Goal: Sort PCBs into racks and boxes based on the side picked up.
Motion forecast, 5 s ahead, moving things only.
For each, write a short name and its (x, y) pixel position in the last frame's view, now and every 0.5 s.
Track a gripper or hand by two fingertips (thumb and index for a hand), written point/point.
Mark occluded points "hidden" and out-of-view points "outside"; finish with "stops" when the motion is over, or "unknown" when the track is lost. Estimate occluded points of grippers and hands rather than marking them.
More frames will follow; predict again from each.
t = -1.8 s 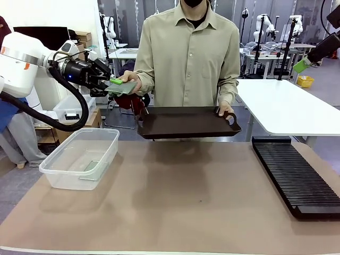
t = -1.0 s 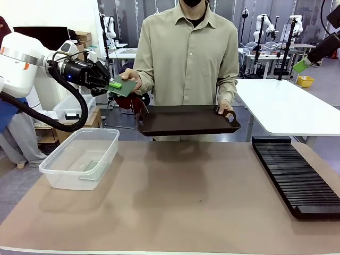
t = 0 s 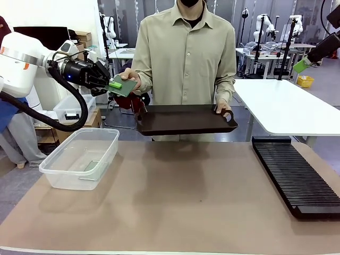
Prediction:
green circuit board: (121, 86) (121, 86) (121, 86) (118, 88) (99, 102) (81, 121) (87, 136) (95, 145) (95, 147) (95, 150) (93, 157)
dark brown tray with handles: (186, 120) (182, 119) (178, 118) (185, 119) (186, 120) (188, 120) (188, 119) (187, 119) (188, 120) stops
hand on the left: (122, 78)/(129, 81) (126, 93)/(130, 98) (129, 109)/(131, 116) (138, 112)/(138, 120) (141, 112)/(140, 120) (143, 112)/(142, 120) stops
hand on the right: (218, 112)/(225, 116) (215, 110)/(222, 114) (212, 109)/(218, 113) (221, 109)/(227, 115) (224, 111)/(229, 118) (226, 110)/(232, 117) stops
robot's left gripper: (121, 88)/(121, 89) (121, 88)/(121, 89) (121, 88)/(121, 89) (120, 89)/(120, 89) (93, 105)/(92, 106) (79, 126)/(79, 126) (86, 140)/(86, 140) (95, 148)/(95, 148) (95, 147)/(95, 147) (96, 154)/(95, 155) (98, 160)/(92, 162)

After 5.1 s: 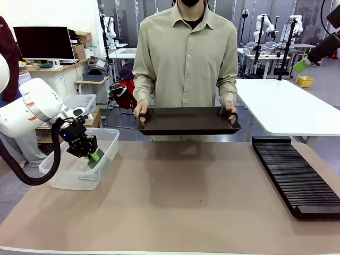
green circuit board: (93, 158) (91, 166) stops
robot's left gripper: (99, 160)/(91, 163) (100, 154)/(85, 160) (95, 148)/(79, 152) (95, 147)/(78, 151) (95, 147)/(79, 150) (85, 122)/(72, 121) (72, 86)/(66, 82) (68, 71)/(69, 67) (67, 70)/(68, 64) (70, 76)/(69, 68) (71, 76)/(70, 68)

